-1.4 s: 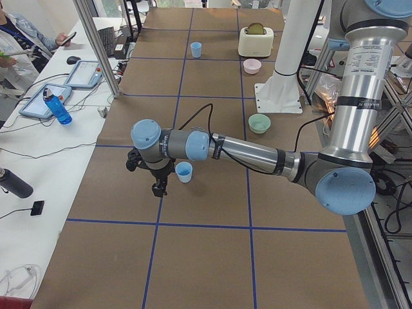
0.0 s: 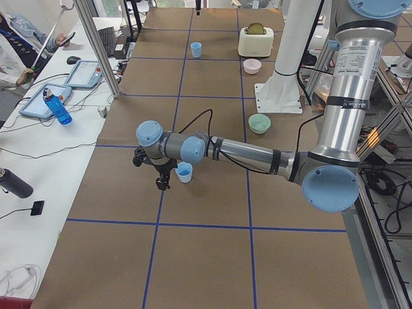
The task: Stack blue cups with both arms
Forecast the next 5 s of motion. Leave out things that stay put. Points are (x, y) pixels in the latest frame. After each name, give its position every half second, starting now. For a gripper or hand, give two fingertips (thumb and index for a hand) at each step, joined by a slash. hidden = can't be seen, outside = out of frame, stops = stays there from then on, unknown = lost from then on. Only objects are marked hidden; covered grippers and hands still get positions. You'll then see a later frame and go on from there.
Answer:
light blue cup: (184, 172) (184, 172) (184, 172) (184, 172) (184, 172) hidden hidden (184, 155) (184, 133) (185, 110) (187, 101)
human hand on the right: (65, 36)/(70, 39) (65, 36)/(70, 39) (65, 36)/(70, 39) (60, 35)/(64, 37) (49, 32)/(54, 33) (41, 31)/(46, 32) (38, 32)/(43, 32) stops
robot's left gripper: (168, 187)/(175, 169) (169, 190)/(176, 171) (171, 187)/(177, 169) (173, 187)/(178, 169) (178, 187)/(184, 171) (183, 186)/(188, 172) (186, 177)/(186, 175) (182, 161)/(183, 160) (180, 128)/(180, 128) (185, 112)/(185, 111) (188, 102)/(188, 102)
robot's right gripper: (197, 14)/(196, 9) (202, 24)/(199, 20) (202, 30)/(199, 25) (198, 32)/(195, 28) (198, 33)/(194, 28) (198, 33)/(194, 29) (197, 34)/(194, 29) (197, 35)/(194, 30) (196, 37)/(192, 33) (194, 41)/(191, 36) (195, 44)/(192, 39)

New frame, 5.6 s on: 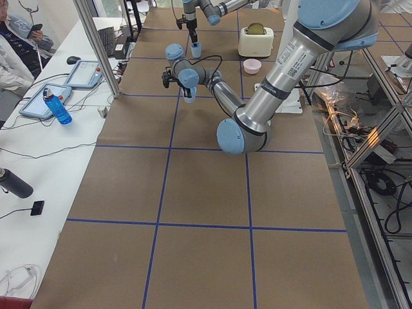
light blue cup: (196, 50) (195, 50) (192, 49) (188, 48) hidden hidden hidden (188, 66) (193, 73) (196, 76) (195, 77)
robot's left gripper: (190, 97)/(190, 97) (190, 95)/(190, 95) (191, 94)/(191, 93) (193, 93)/(193, 93) (195, 92)/(195, 91) (189, 93)/(190, 83) (180, 105)/(182, 91) (165, 120)/(170, 106) (159, 131)/(166, 117) stops
robot's right gripper: (195, 45)/(193, 42) (194, 45)/(193, 45) (192, 45)/(192, 45) (187, 43)/(187, 43) (184, 43)/(183, 43) (180, 43)/(180, 43) (180, 48)/(180, 48) (186, 59)/(186, 59) (194, 68)/(194, 68) stops

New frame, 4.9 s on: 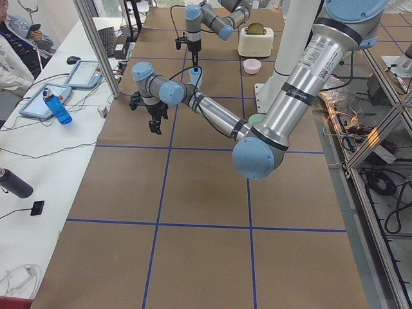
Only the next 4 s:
light blue cup: (196, 77) (194, 78) (193, 81) (193, 86) stops
robot's left gripper: (160, 134)/(166, 120) (160, 134)/(166, 120) (160, 135)/(167, 120) (160, 135)/(166, 120) (155, 135)/(162, 121) (145, 150)/(154, 135) (137, 175)/(148, 158) (142, 201)/(154, 182) (155, 216)/(167, 195)
robot's right gripper: (195, 71)/(195, 71) (193, 72)/(193, 72) (192, 74)/(192, 73) (191, 74)/(191, 71) (186, 62)/(186, 56) (177, 45)/(180, 39) (177, 27)/(180, 20) (189, 9)/(191, 2) (201, 1)/outside

